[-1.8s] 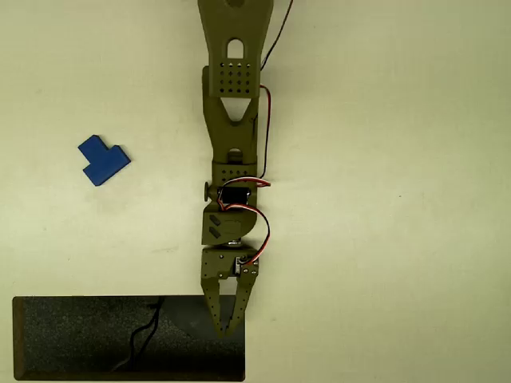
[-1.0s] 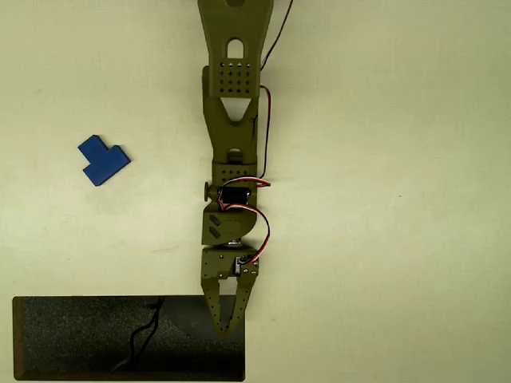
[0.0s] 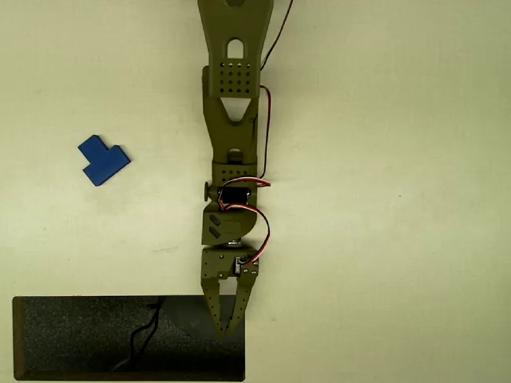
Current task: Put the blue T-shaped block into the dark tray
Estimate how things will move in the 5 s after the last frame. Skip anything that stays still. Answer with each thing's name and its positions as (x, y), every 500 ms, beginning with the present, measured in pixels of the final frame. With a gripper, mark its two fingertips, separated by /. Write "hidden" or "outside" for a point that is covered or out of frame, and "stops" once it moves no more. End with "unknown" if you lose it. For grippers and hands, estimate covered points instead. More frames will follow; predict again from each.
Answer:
blue T-shaped block: (104, 160) (104, 160) (104, 160) (104, 160) (104, 160) (104, 160) (104, 160) (102, 179) (112, 216) (123, 249) (126, 252)
olive green robot gripper: (221, 337)/(228, 337) (222, 337)/(229, 337) (221, 289)/(228, 289) (220, 241)/(227, 241) (200, 184)/(207, 186) (155, 116)/(161, 119) (122, 123)/(129, 126) (104, 156)/(111, 160) (110, 198)/(116, 201) (116, 233)/(123, 236) (107, 238)/(114, 240)

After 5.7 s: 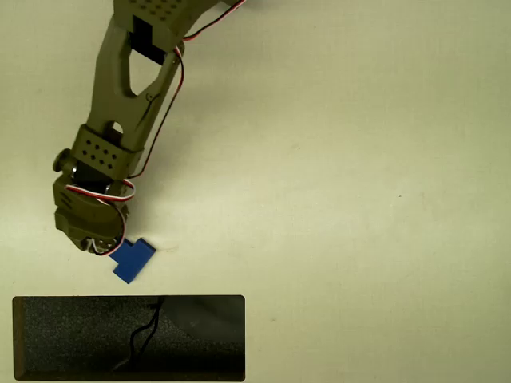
blue T-shaped block: (130, 258) (181, 287) (184, 290) (184, 290) (184, 290) hidden hidden hidden hidden hidden hidden
olive green robot gripper: (94, 245)/(101, 247) (141, 279)/(148, 281) (91, 360)/(99, 361) (217, 228)/(224, 229) (195, 261)/(202, 262) (202, 299)/(209, 299) (210, 336)/(217, 336) (218, 338)/(226, 337) stops

